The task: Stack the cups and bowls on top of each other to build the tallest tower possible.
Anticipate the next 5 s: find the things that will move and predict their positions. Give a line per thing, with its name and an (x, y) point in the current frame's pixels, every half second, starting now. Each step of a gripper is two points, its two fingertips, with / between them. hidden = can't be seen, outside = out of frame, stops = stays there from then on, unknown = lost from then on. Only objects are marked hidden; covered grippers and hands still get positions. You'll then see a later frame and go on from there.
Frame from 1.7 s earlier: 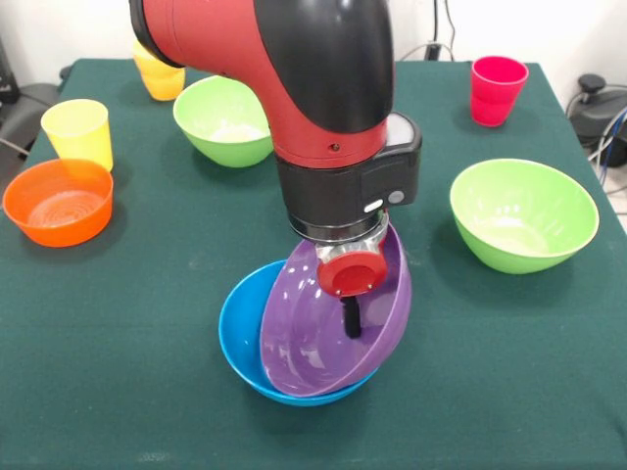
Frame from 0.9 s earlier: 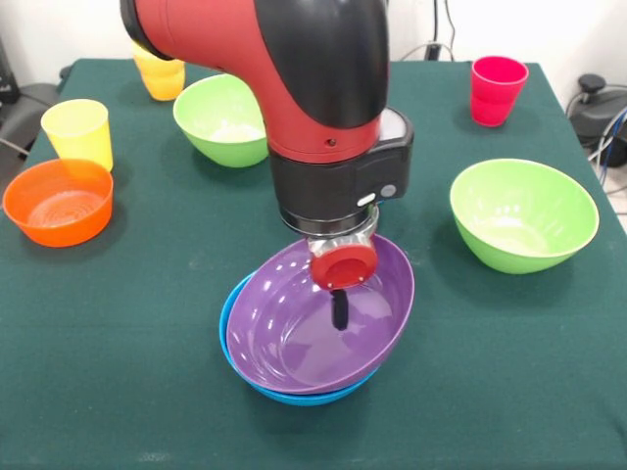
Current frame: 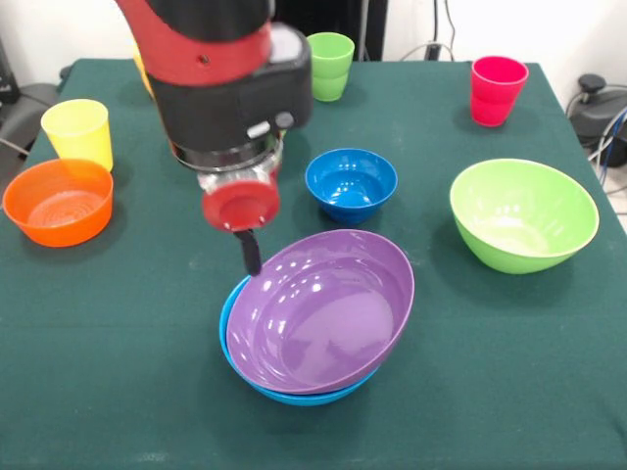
gripper: (252, 269)/(247, 236) (197, 292)/(183, 257) (199, 356)/(160, 324) (349, 385)/(289, 367) (511, 361)/(445, 349) (571, 300)/(502, 291) (533, 283)/(467, 273) (492, 290)/(432, 278) (463, 290)/(407, 279) (432, 286)/(379, 275) (418, 292)/(367, 282)

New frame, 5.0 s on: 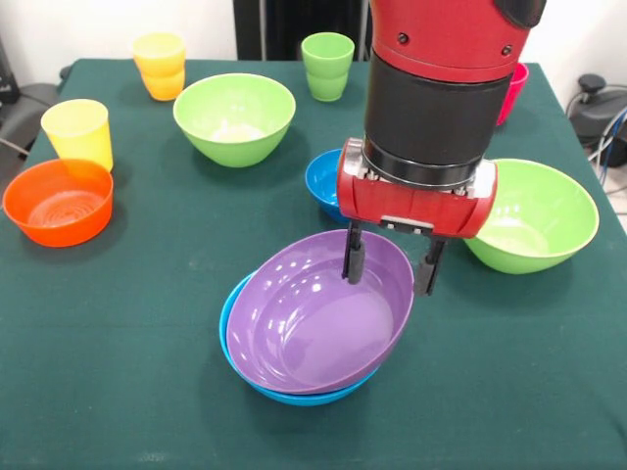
large light blue bowl: (304, 332) (304, 332) (304, 332) (304, 332) (304, 332) (304, 332) (304, 332) (304, 332) (299, 336) (295, 341) (295, 343)
gripper: (418, 293)/(367, 282) (441, 309)/(388, 300) (449, 313)/(396, 304) (431, 317)/(380, 309) (421, 324)/(370, 315) (424, 323)/(374, 316) (425, 327)/(374, 319) (423, 341)/(373, 334) (402, 344)/(392, 343) (400, 343)/(400, 343) (401, 343)/(401, 343)

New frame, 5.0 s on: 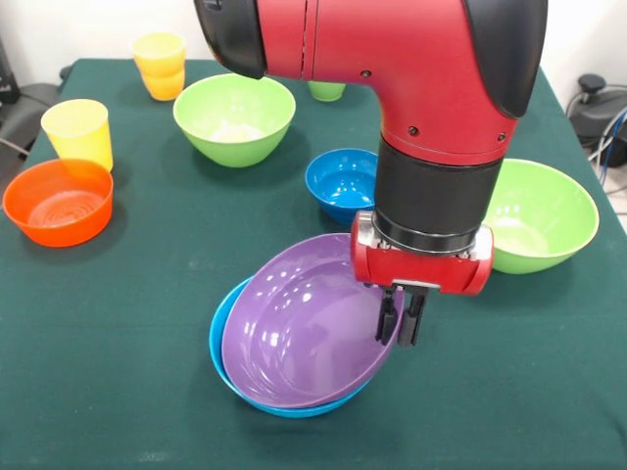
purple bowl: (312, 321) (311, 323) (305, 322) (275, 314) (212, 294) (183, 270) (210, 259) (231, 266) (228, 285) (217, 301) (226, 303)
large light blue bowl: (295, 343) (294, 345) (291, 345) (279, 339) (283, 341) (284, 341) (284, 341) (284, 341) (284, 341) (260, 333) (262, 334)
gripper: (401, 343)/(401, 343) (399, 346)/(399, 346) (397, 348)/(397, 348) (366, 335)/(366, 335) (315, 314)/(315, 314) (276, 297)/(276, 297) (300, 286)/(300, 286) (334, 289)/(334, 289) (319, 313)/(319, 313) (304, 323)/(304, 323) (308, 322)/(308, 322)

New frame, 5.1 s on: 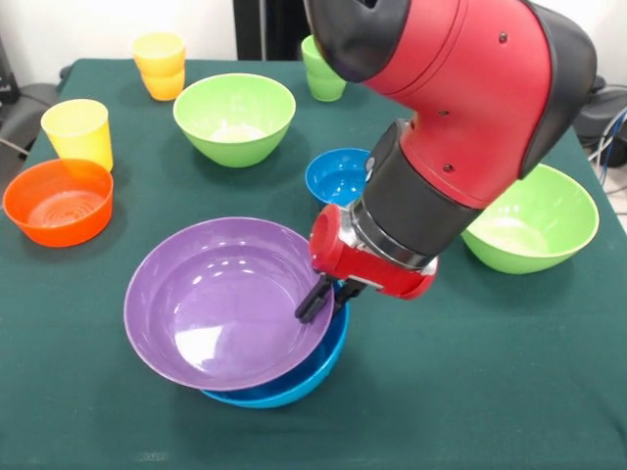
purple bowl: (228, 304) (276, 300) (293, 307) (296, 309) (292, 309) (284, 308) (282, 310) (286, 320) (286, 324) (277, 313) (273, 308)
large light blue bowl: (264, 334) (281, 337) (286, 333) (287, 330) (284, 327) (274, 326) (273, 327) (278, 333) (280, 334) (277, 324) (273, 322)
gripper: (314, 322)/(314, 322) (353, 316)/(353, 316) (377, 319)/(377, 319) (377, 327)/(377, 327) (376, 334)/(376, 334) (366, 333)/(366, 333) (363, 337)/(363, 337) (367, 347)/(367, 347) (373, 360)/(365, 356) (380, 359)/(344, 345) (357, 333)/(320, 316)

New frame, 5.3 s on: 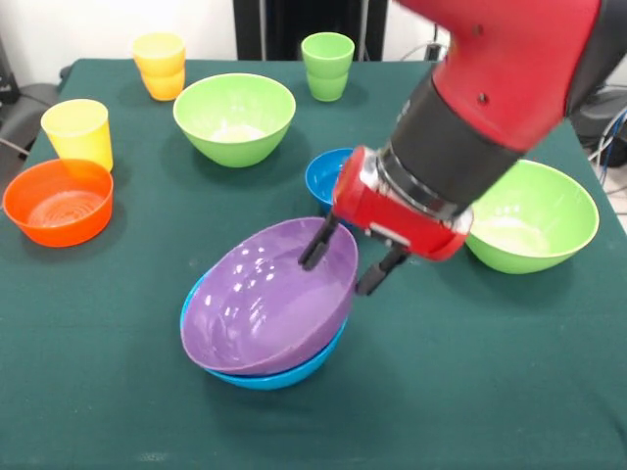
purple bowl: (269, 297) (279, 302) stops
large light blue bowl: (265, 318) (270, 321) (273, 323) stops
gripper: (359, 294)/(318, 275) (359, 250)/(314, 227) (367, 239)/(320, 215) (385, 235)/(339, 212) (386, 240)/(341, 218) (381, 266)/(337, 245) (374, 284)/(334, 265) (378, 287)/(337, 269) (401, 287)/(358, 268) (407, 296)/(363, 278) (398, 311)/(357, 294)

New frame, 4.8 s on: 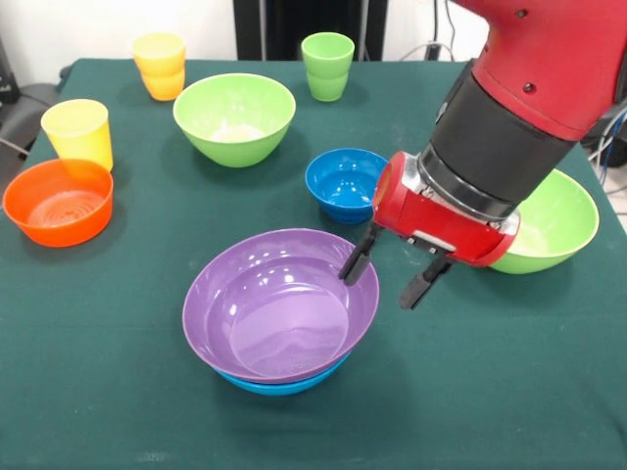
gripper: (402, 306)/(359, 289) (395, 319)/(354, 303) (390, 327)/(351, 312) (389, 328)/(351, 313) (386, 331)/(348, 317) (381, 334)/(345, 320) (381, 334)/(345, 320) (385, 329)/(348, 314) (408, 284)/(365, 265) (416, 235)/(369, 213) (384, 187)/(341, 166)

